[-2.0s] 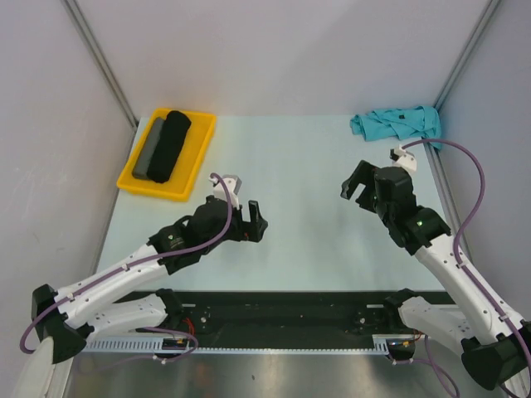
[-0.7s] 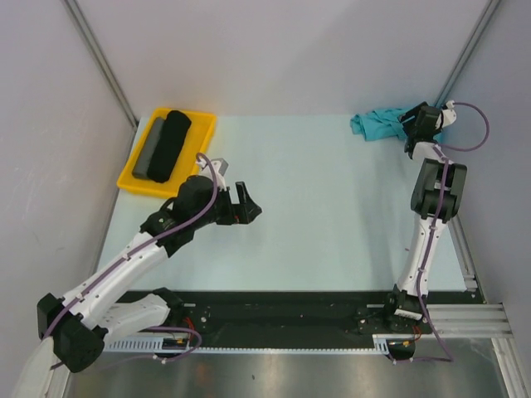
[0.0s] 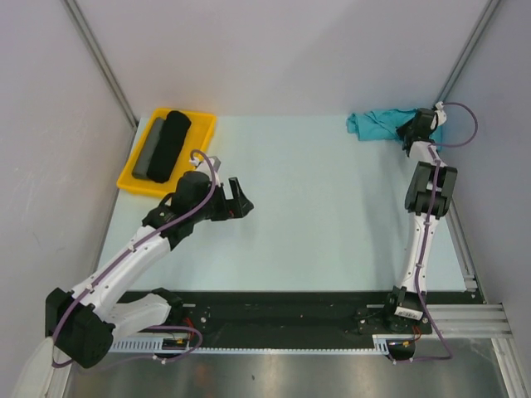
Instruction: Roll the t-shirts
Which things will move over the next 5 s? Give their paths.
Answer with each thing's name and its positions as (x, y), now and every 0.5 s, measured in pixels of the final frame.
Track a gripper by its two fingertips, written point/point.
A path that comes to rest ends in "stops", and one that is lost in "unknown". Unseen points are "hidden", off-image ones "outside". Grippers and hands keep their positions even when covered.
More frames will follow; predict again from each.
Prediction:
turquoise t-shirt: (394, 126) (353, 204) (337, 238) (338, 240) (338, 240) (338, 240) (338, 240) (342, 240) (345, 234) (352, 217) (355, 210)
robot's left gripper: (227, 208)/(251, 205) (227, 219)/(250, 214) (233, 241)/(250, 236) (254, 253)/(270, 250) (257, 247)/(273, 245) (257, 246)/(273, 244) (257, 245)/(273, 243) (260, 243)/(275, 241) (286, 254)/(298, 254) (330, 253)/(341, 255) (327, 253)/(335, 255)
robot's right gripper: (400, 129)/(400, 129) (320, 184)/(320, 184) (341, 220)/(356, 225) (336, 249)/(349, 252) (341, 265)/(353, 271) (340, 256)/(352, 263) (344, 266)/(351, 269) (338, 235)/(338, 235) (364, 165)/(364, 165) (375, 121)/(375, 121) (384, 109)/(384, 109)

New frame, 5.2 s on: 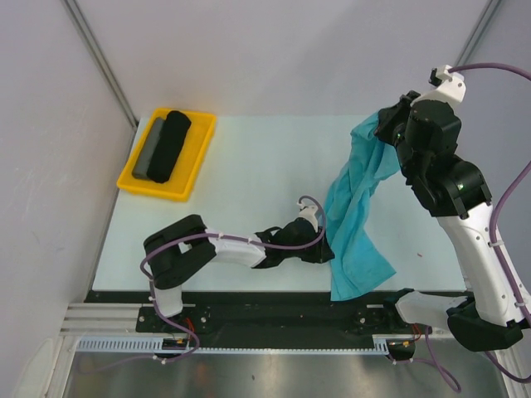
turquoise t-shirt: (355, 209) (355, 209) (359, 208) (360, 153) (351, 105) (310, 175) (309, 177) (309, 177) (311, 175) (314, 172) (314, 172)
robot's left gripper: (326, 254)/(334, 256) (330, 263)/(335, 264) (331, 252)/(331, 252) (250, 125)/(250, 125) (219, 123)/(219, 123) (216, 219)/(233, 213) (205, 220)/(218, 212) (221, 197)/(221, 197) (217, 211)/(228, 206) (225, 188)/(225, 188) (216, 211)/(231, 209)
robot's right gripper: (384, 111)/(384, 111) (387, 111)/(387, 111) (399, 108)/(399, 108) (436, 63)/(436, 63) (441, 101)/(441, 101) (383, 207)/(395, 223) (360, 229)/(373, 242) (368, 229)/(369, 230) (372, 219)/(372, 219) (380, 210)/(380, 210) (390, 209)/(390, 209)

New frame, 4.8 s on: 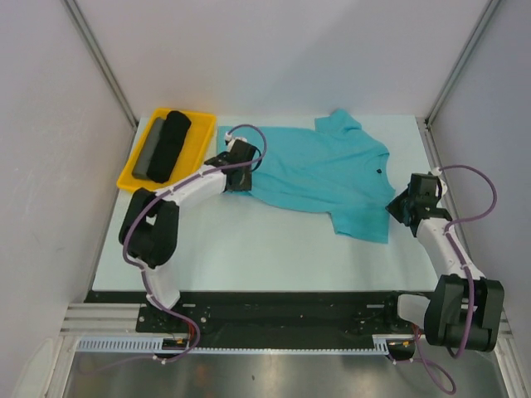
turquoise t-shirt: (314, 172) (315, 171) (315, 170) (315, 170) (315, 169) (314, 173) (314, 176) (311, 178) (305, 186) (301, 191) (302, 185)
robot's left gripper: (226, 186)/(242, 185) (224, 204)/(235, 200) (242, 195)/(252, 190) (247, 188)/(252, 186) (224, 188)/(224, 188) (205, 217)/(221, 214) (222, 230)/(233, 225) (229, 221)/(229, 221) (197, 224)/(197, 224) (198, 239)/(198, 239) (210, 203)/(210, 203)
robot's right gripper: (390, 208)/(390, 208) (393, 207)/(393, 207) (394, 203)/(394, 203) (393, 203)/(393, 203) (394, 204)/(394, 204) (400, 213)/(400, 213) (393, 214)/(393, 214) (392, 211)/(392, 211) (395, 217)/(395, 217) (380, 232)/(380, 232) (371, 192)/(371, 192)

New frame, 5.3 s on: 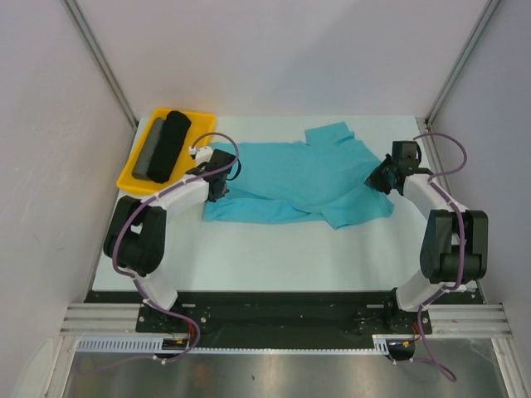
turquoise t-shirt: (302, 180) (302, 177) (302, 176) (302, 176) (302, 176) (302, 176) (302, 176) (302, 184) (302, 193) (300, 208) (300, 208)
robot's left gripper: (212, 194)/(212, 194) (208, 191)/(208, 191) (205, 190)/(205, 190) (194, 196)/(212, 188) (202, 217)/(214, 208) (202, 216)/(215, 206) (201, 215)/(213, 206) (206, 208)/(206, 208) (197, 225)/(197, 225) (187, 240)/(201, 230) (256, 227)/(270, 225)
robot's right gripper: (367, 182)/(367, 182) (373, 174)/(373, 174) (375, 174)/(375, 174) (371, 174)/(375, 179) (391, 187)/(395, 193) (389, 212)/(393, 218) (387, 209)/(390, 213) (391, 212)/(391, 212) (409, 219)/(409, 219) (400, 229)/(409, 241) (384, 234)/(390, 239)

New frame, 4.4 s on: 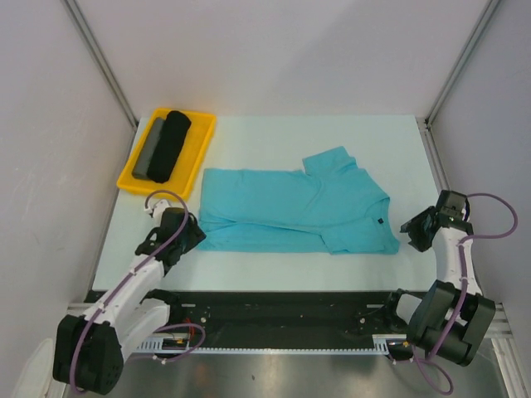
robot's left gripper: (187, 243)/(201, 232) (245, 225)/(259, 222) (305, 232)/(318, 234) (324, 246)/(337, 249) (327, 249)/(338, 251) (331, 248)/(335, 249) (336, 239)/(336, 239) (329, 216)/(329, 216) (326, 203)/(328, 203) (265, 190)/(275, 187) (205, 213)/(214, 209)
robot's right gripper: (402, 231)/(409, 241) (385, 231)/(392, 237) (380, 242)/(386, 246) (379, 243)/(385, 248) (380, 244)/(380, 244) (377, 236)/(377, 236) (376, 224)/(376, 224) (373, 207)/(373, 207) (374, 197)/(374, 197) (366, 183)/(375, 189) (321, 187)/(328, 188)

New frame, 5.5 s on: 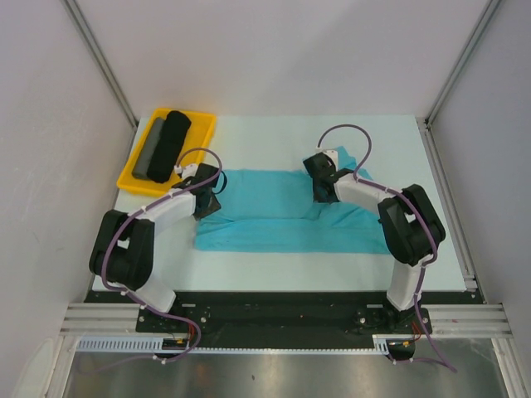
robot's left gripper: (202, 214)/(211, 209) (202, 214)/(211, 210) (206, 212)/(207, 212) (207, 212)/(207, 212) (206, 212)/(206, 212) (206, 210)/(206, 210) (205, 209)/(208, 207) (210, 168)/(223, 163) stops
robot's right gripper: (322, 198)/(330, 198) (322, 204)/(330, 203) (326, 201)/(326, 201) (319, 199)/(327, 199) (324, 207)/(327, 207) (333, 203)/(333, 203) (319, 193)/(333, 194) (343, 155)/(357, 160) (345, 145)/(356, 151) (336, 142)/(348, 148) (337, 150)/(343, 152)

